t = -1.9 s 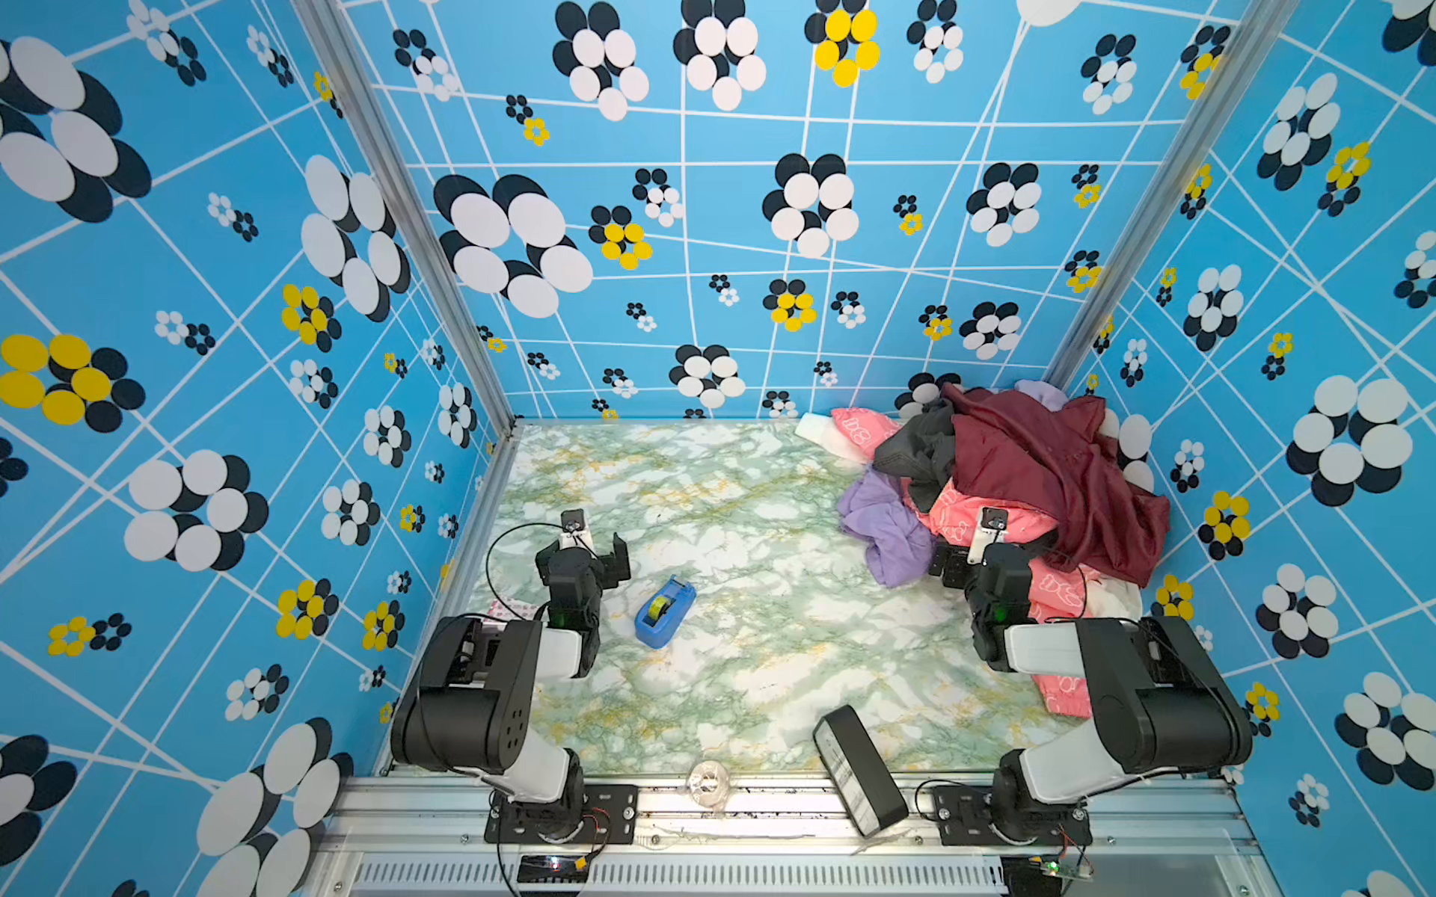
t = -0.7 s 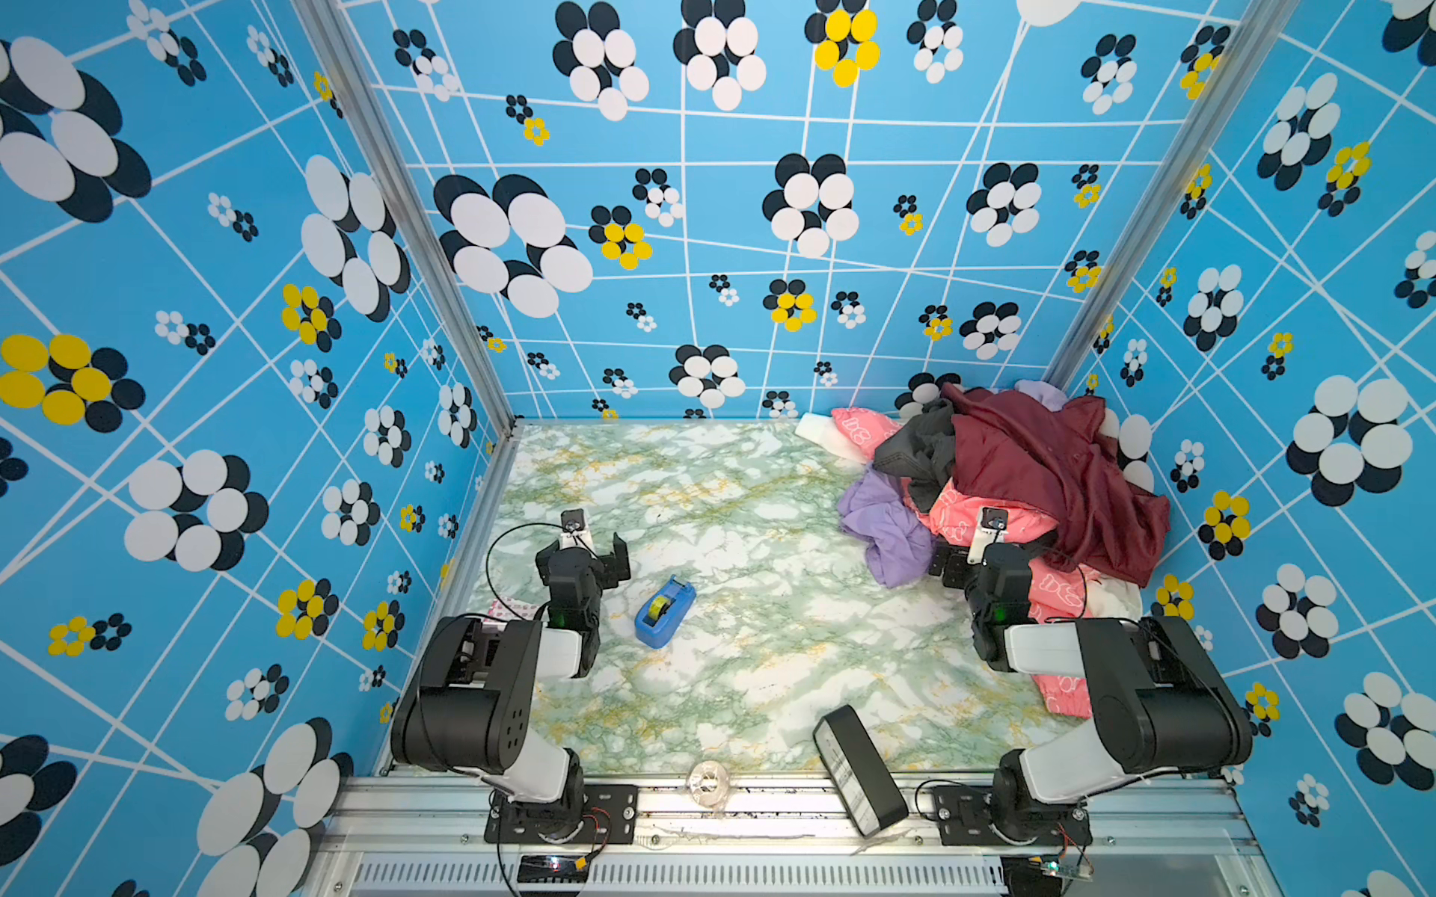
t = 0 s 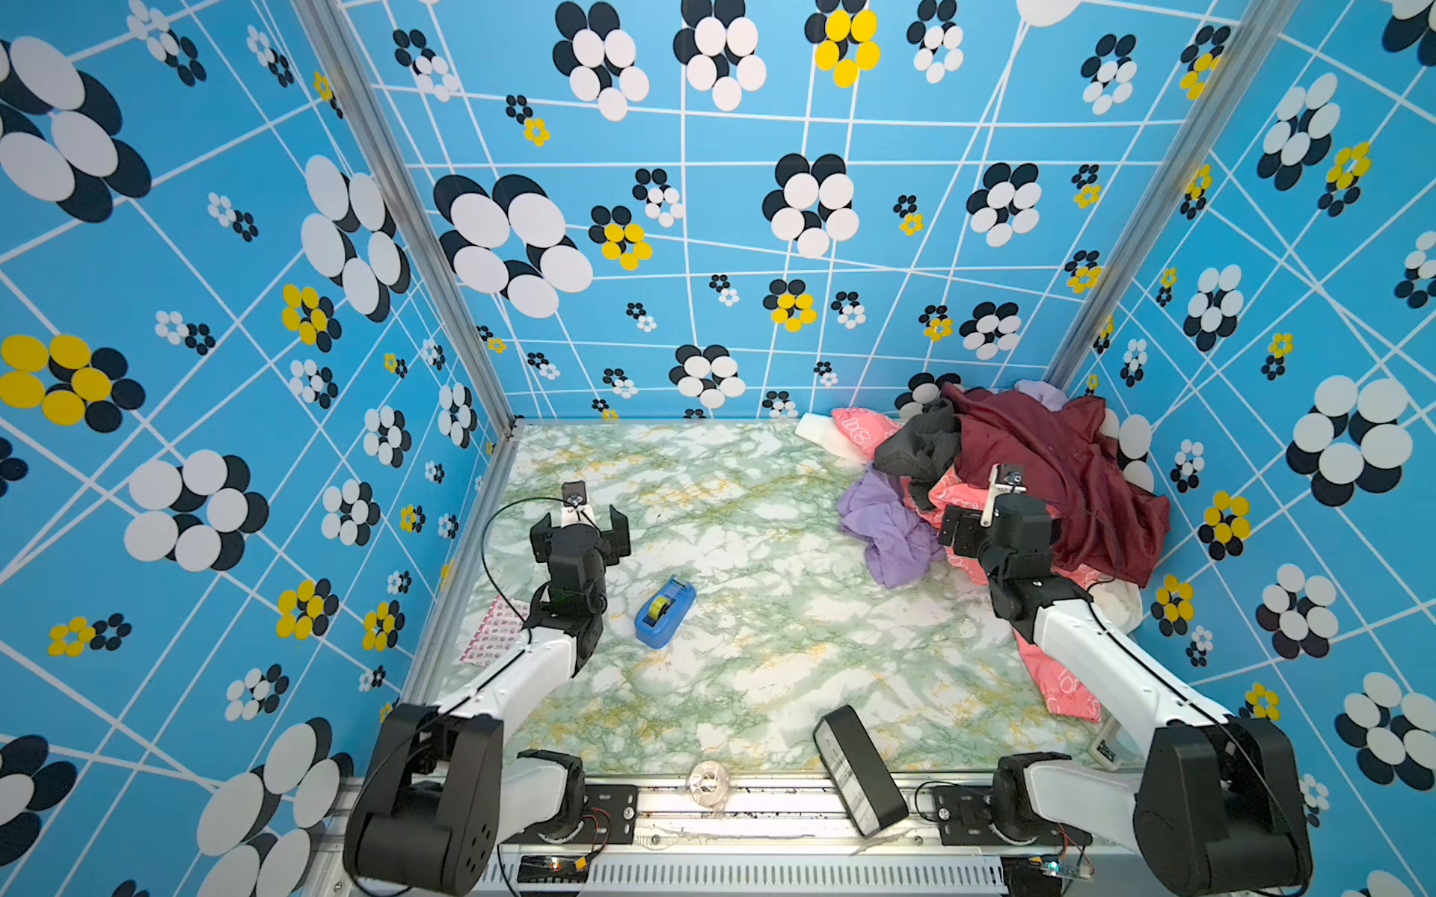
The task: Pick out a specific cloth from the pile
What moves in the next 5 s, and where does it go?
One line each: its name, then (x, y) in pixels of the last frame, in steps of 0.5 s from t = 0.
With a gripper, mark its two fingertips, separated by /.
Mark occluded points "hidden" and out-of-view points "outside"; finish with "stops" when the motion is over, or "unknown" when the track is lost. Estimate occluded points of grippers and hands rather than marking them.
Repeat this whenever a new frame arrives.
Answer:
lavender cloth: (886, 527) (886, 527) (888, 529) (889, 530) (891, 531) (891, 531) (885, 519) (880, 506) (876, 493) (880, 479) (885, 469)
robot's left gripper: (551, 515)/(610, 508) (561, 520)/(621, 517) (573, 542)/(632, 538) (581, 553)/(637, 548) (587, 552)/(642, 547) (584, 551)/(640, 544) (580, 552)/(636, 544) stops
robot's right gripper: (950, 508)/(1011, 517) (910, 492)/(974, 491) (890, 511)/(947, 507) (859, 516)/(900, 510) (849, 528)/(895, 519) (855, 541)/(893, 535) (870, 546)/(886, 543) (881, 540)/(884, 540) (897, 486)/(900, 487) (904, 470)/(908, 471) (915, 455)/(918, 456)

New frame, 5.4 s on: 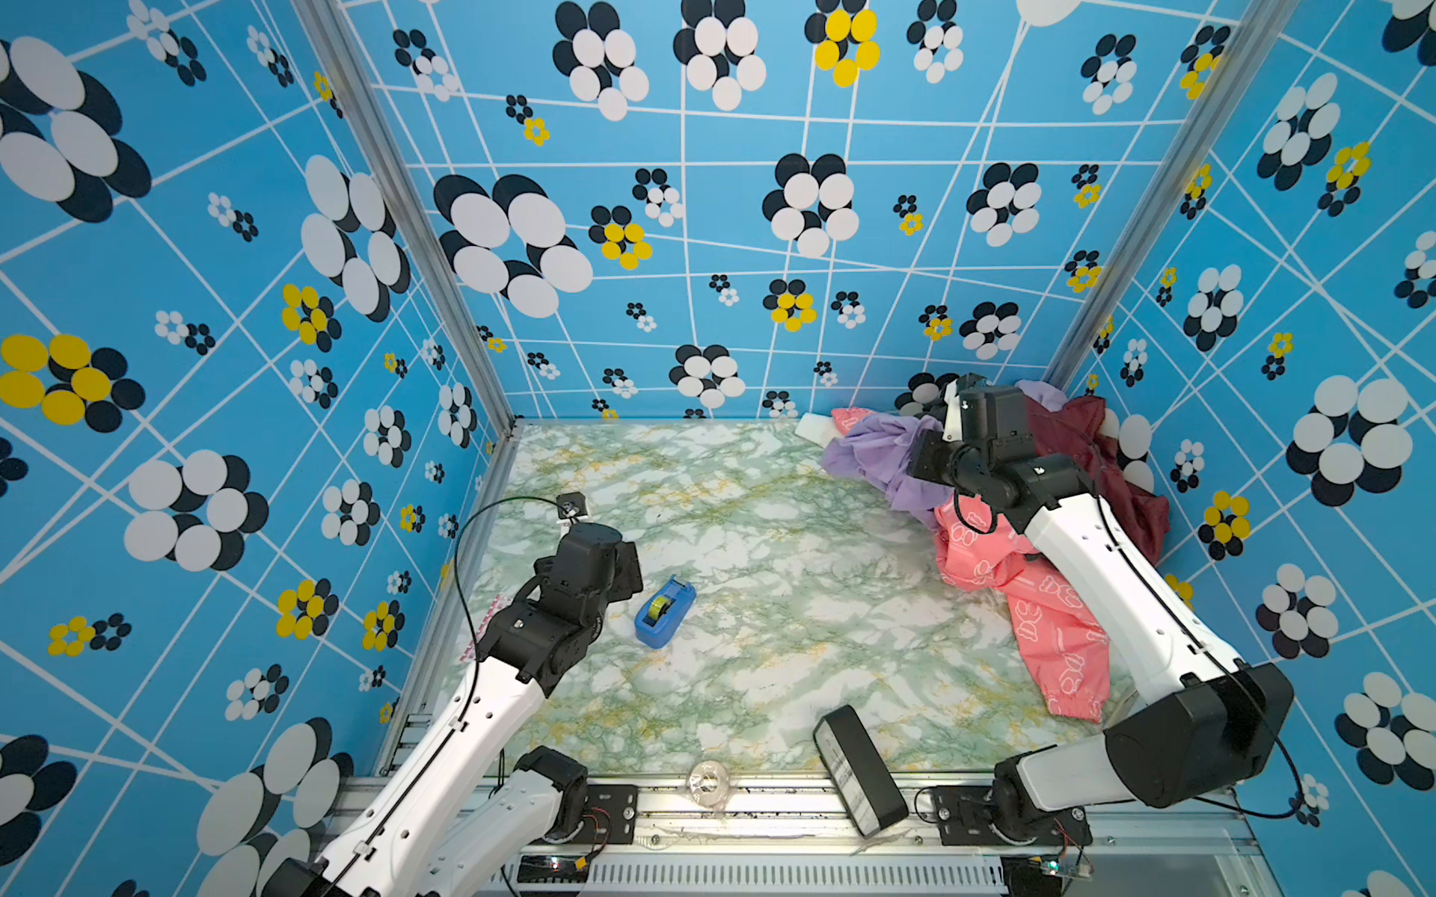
lavender cloth: (889, 464) (893, 459) (895, 456) (895, 457) (877, 449) (832, 428) (764, 420) (684, 418) (619, 423) (619, 472) (622, 500)
robot's left gripper: (569, 559)/(625, 549) (561, 560)/(617, 548) (559, 561)/(616, 548) (559, 561)/(616, 548) (559, 562)/(616, 549) (557, 566)/(617, 552) (543, 579)/(608, 561) (527, 585)/(593, 563) (511, 589)/(579, 565) stops
robot's right gripper: (915, 450)/(918, 451) (921, 438)/(925, 439) (929, 419)/(932, 420) (927, 409)/(930, 411) (909, 398)/(912, 399) (860, 365)/(863, 365) (781, 359)/(783, 359) (684, 351)/(685, 352) (628, 359)/(629, 359) (613, 417)/(614, 418) (617, 461)/(622, 464)

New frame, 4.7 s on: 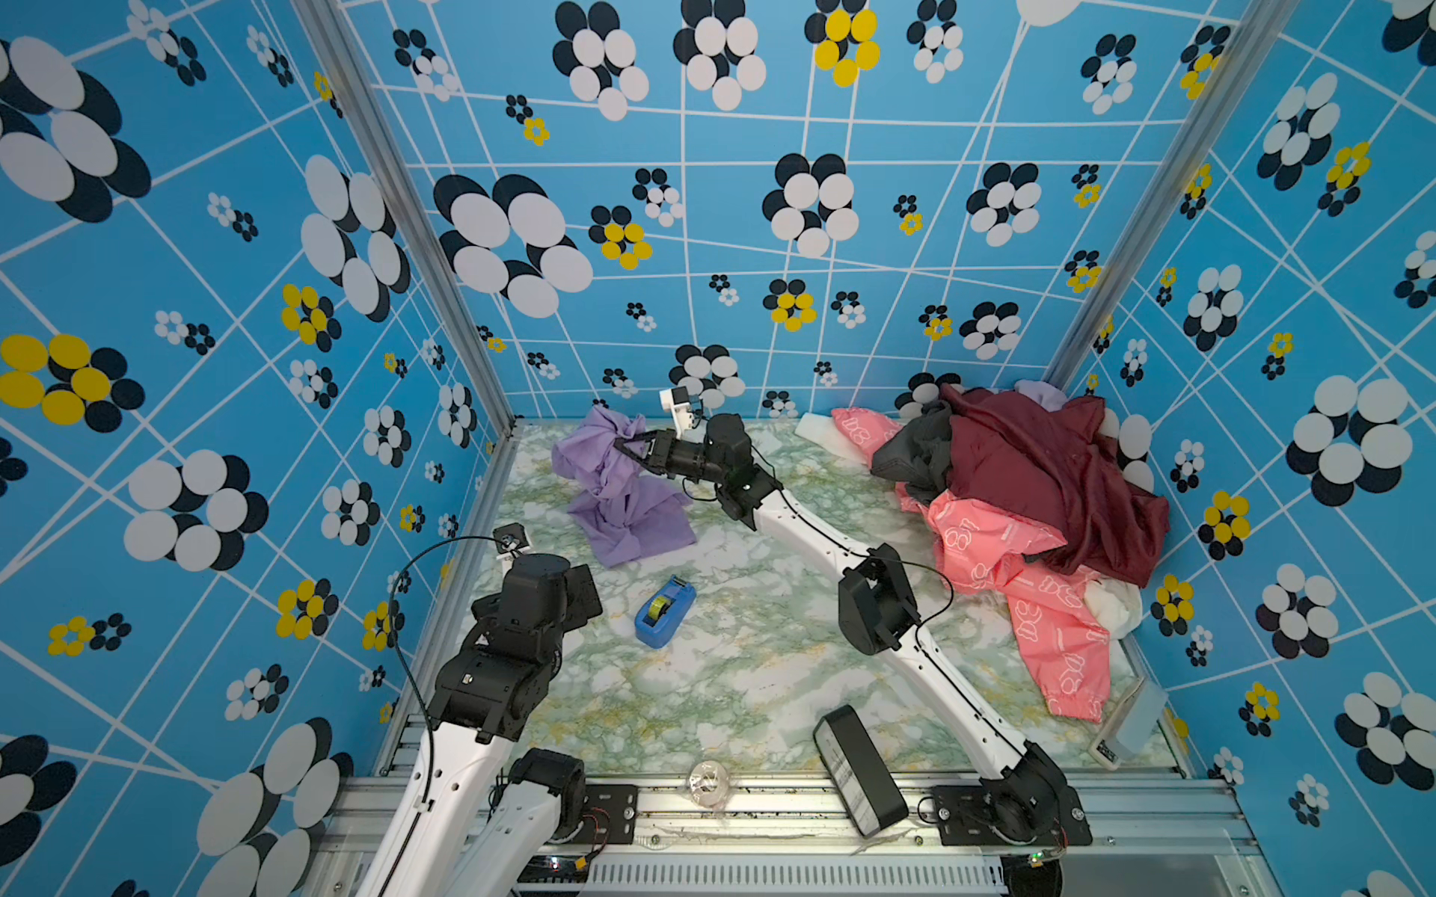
lavender cloth: (619, 491) (624, 506) (626, 511) (626, 516) (626, 518) (635, 518) (626, 518) (604, 516) stops
robot's right gripper: (615, 441)/(617, 442) (616, 477)/(630, 483) (620, 487)/(652, 494) (629, 476)/(669, 479) (634, 480)/(673, 483) (673, 490)/(709, 493) (648, 515)/(665, 521) (628, 499)/(648, 513) (645, 486)/(680, 498) (688, 499)/(732, 504) (753, 505)/(803, 500)

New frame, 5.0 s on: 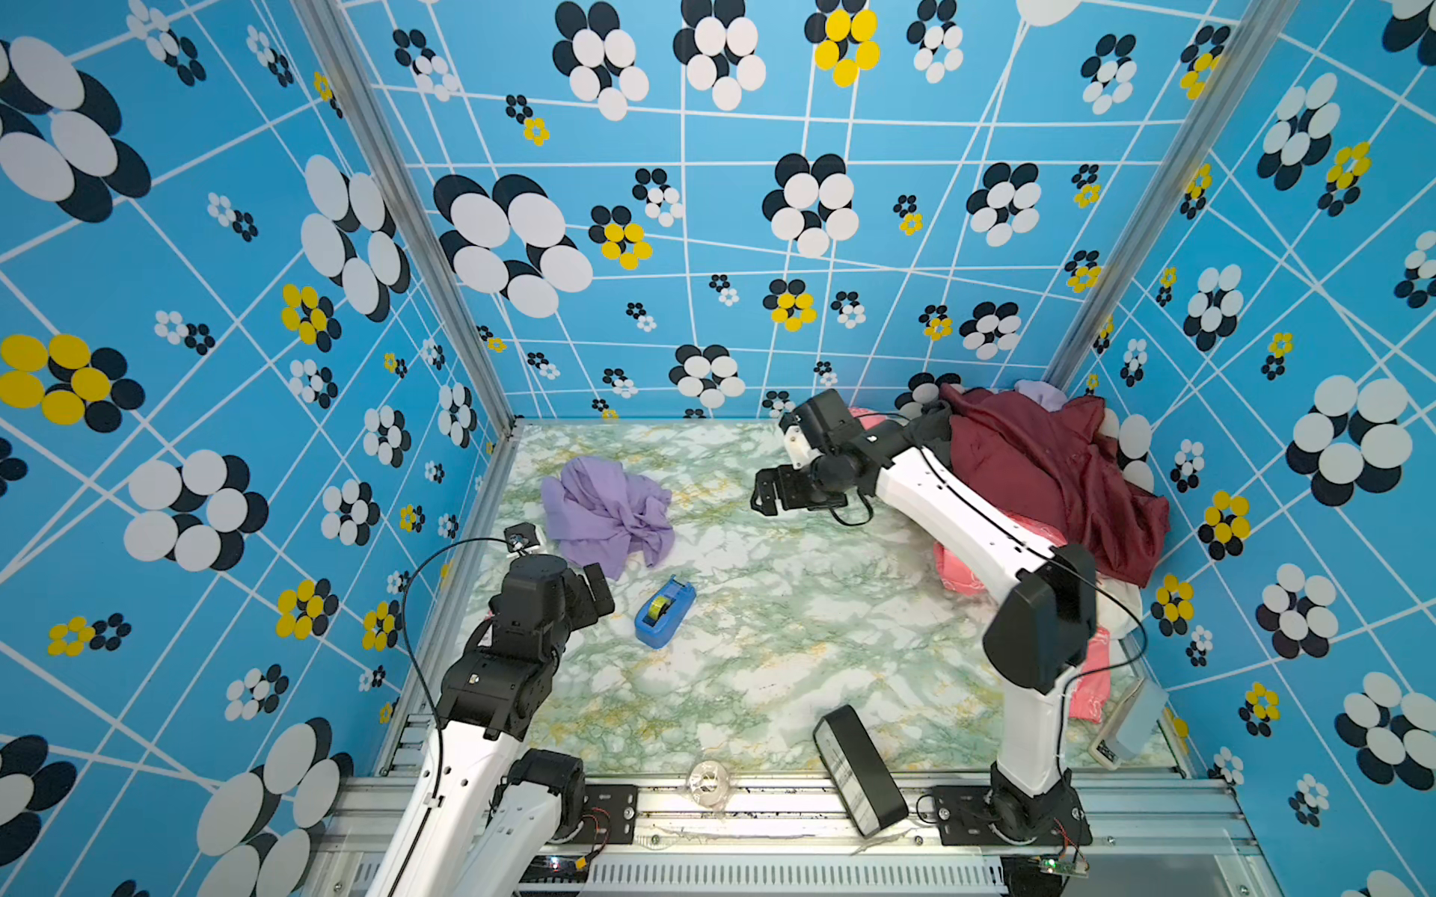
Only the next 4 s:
robot's left gripper: (532, 590)/(596, 569) (565, 552)/(625, 541) (574, 553)/(630, 553) (572, 538)/(628, 538) stops
robot's right gripper: (753, 505)/(803, 500) (883, 517)/(936, 518) (933, 541)/(987, 551) stops

